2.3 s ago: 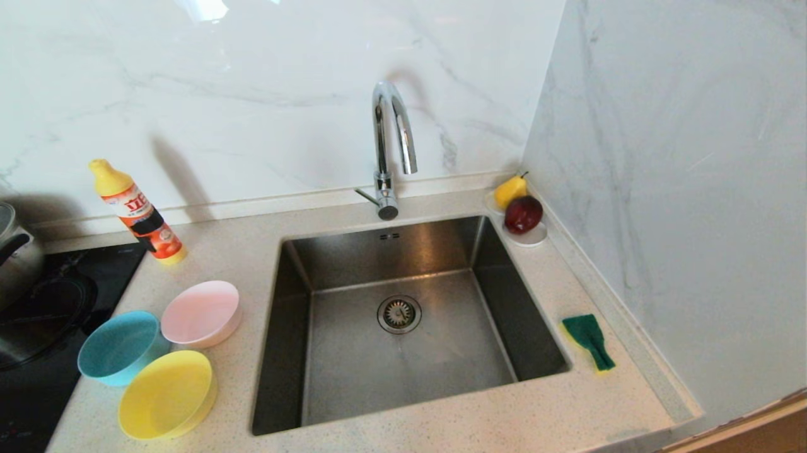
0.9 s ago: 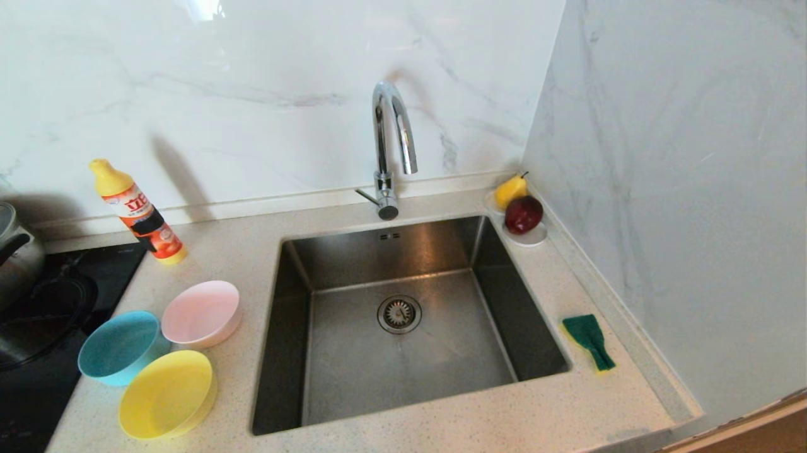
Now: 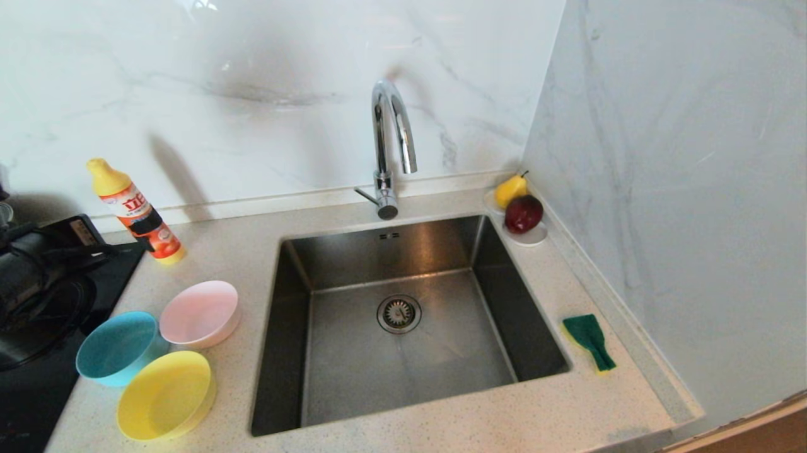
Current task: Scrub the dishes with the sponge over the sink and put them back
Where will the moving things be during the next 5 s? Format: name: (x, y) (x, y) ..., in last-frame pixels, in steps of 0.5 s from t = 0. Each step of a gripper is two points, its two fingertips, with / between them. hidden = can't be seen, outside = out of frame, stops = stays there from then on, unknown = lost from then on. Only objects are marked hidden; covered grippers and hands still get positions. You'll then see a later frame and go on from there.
robot's left gripper: (72, 238)/(73, 238) (88, 266)/(115, 256) (85, 288)/(139, 266) (88, 293)/(148, 267) (88, 279)/(148, 253) (97, 264)/(156, 241) (107, 251)/(164, 231) (119, 247)/(175, 229) (123, 247)/(178, 229) (127, 242)/(177, 226) (142, 232)/(168, 224)

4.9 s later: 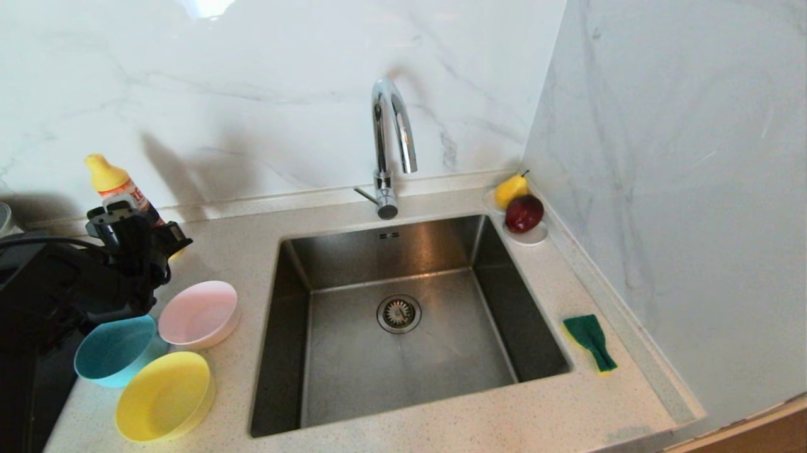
orange dish soap bottle with yellow cap: (134, 208) (126, 197) (73, 148) (19, 92) (14, 112) (10, 133) (41, 95) (170, 22) (338, 21) (489, 41) (594, 87)
robot's left gripper: (141, 233)/(167, 225) (135, 224)/(162, 216) (89, 185)/(121, 175) (8, 111)/(54, 101) outside outside/(37, 245) (72, 117)/(113, 167) (182, 34)/(214, 86) (298, 52)/(321, 103) (396, 59)/(416, 112) (470, 97)/(486, 148)

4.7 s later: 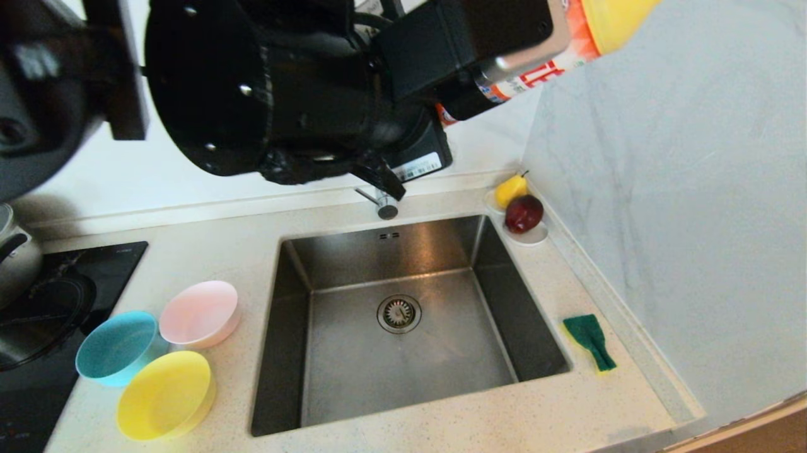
orange dish soap bottle with yellow cap: (536, 53) (617, 107) (610, 194) (578, 236) (553, 271) (546, 293) (541, 310) (533, 325) (527, 331) (519, 323) (515, 315)
robot's left gripper: (423, 74)/(441, 127) (477, 122)/(490, 170) (500, 170)/(509, 213) (496, 221)/(501, 258) (484, 250)/(487, 284) (489, 269)/(489, 299) (489, 286)/(487, 314) (483, 301)/(480, 327) (481, 307)/(476, 333) (472, 301)/(468, 326) (466, 284)/(462, 308)

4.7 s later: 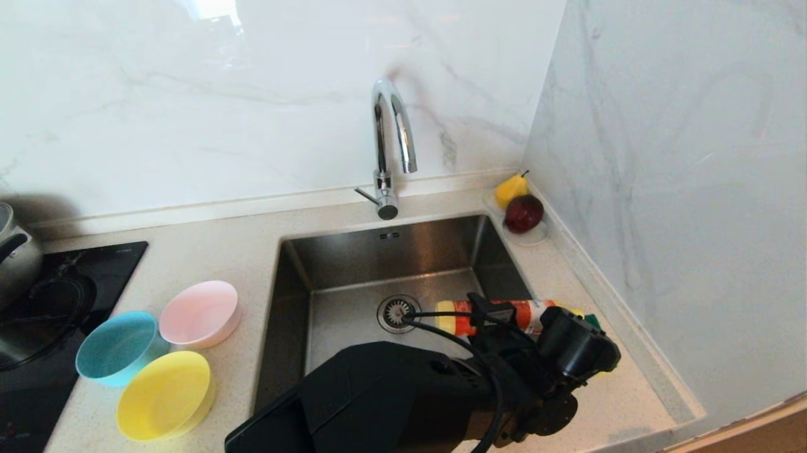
orange dish soap bottle with yellow cap: (516, 318) (515, 314) (515, 309) (514, 304) (510, 301) (511, 295) (531, 276) (538, 230) (536, 155) (529, 83) hidden
robot's left gripper: (470, 295)/(467, 319) (470, 276)/(465, 300) (479, 268)/(471, 292) (480, 272)/(471, 295) (475, 267)/(468, 290) (477, 264)/(471, 287) (488, 262)/(489, 284) (482, 230)/(495, 251) (480, 159)/(506, 179) (475, 87)/(511, 108) outside/(438, 11)

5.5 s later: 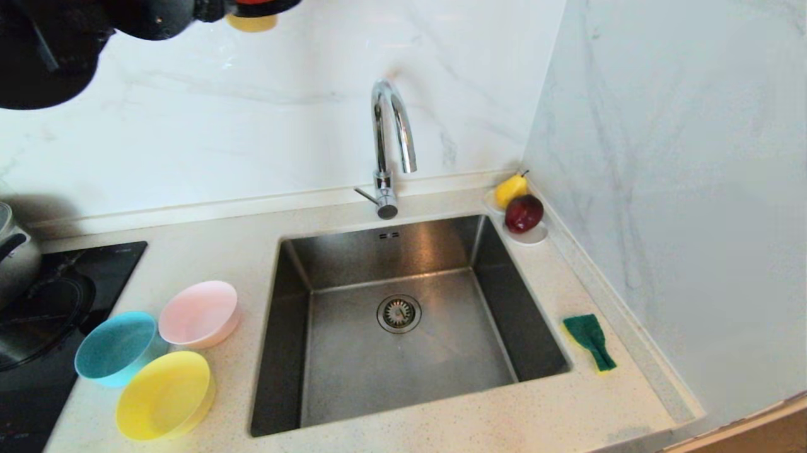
orange dish soap bottle with yellow cap: (248, 4) (115, 11) (24, 49) (9, 126) (30, 164) (63, 197) (93, 215) (107, 217) (115, 216) (122, 216) (124, 216)
robot's left gripper: outside outside outside/(11, 35) outside/(17, 148) (24, 206)/(63, 193) (67, 243)/(99, 228) (95, 249)/(123, 235) (106, 247)/(132, 234) (111, 245)/(137, 232) (122, 246)/(147, 234) (120, 239)/(146, 226)

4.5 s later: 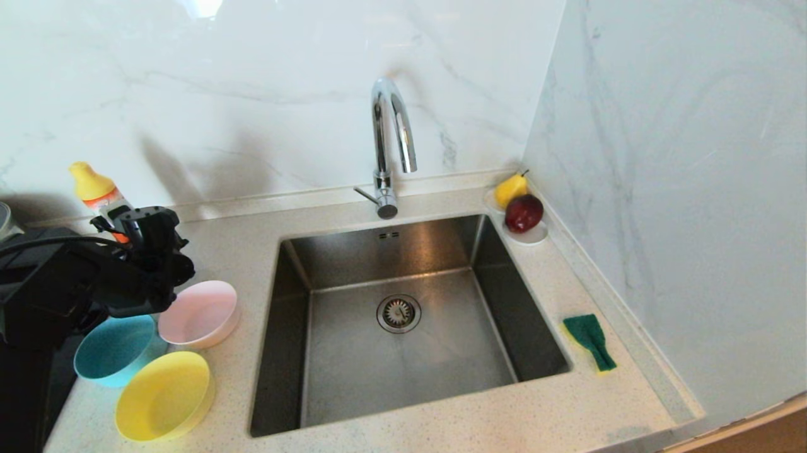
robot's left gripper: (121, 246)/(147, 234) (120, 238)/(145, 226) (124, 243)/(149, 231) (104, 238)/(145, 217) (51, 207)/(112, 177) outside/(19, 139) outside outside outside outside outside

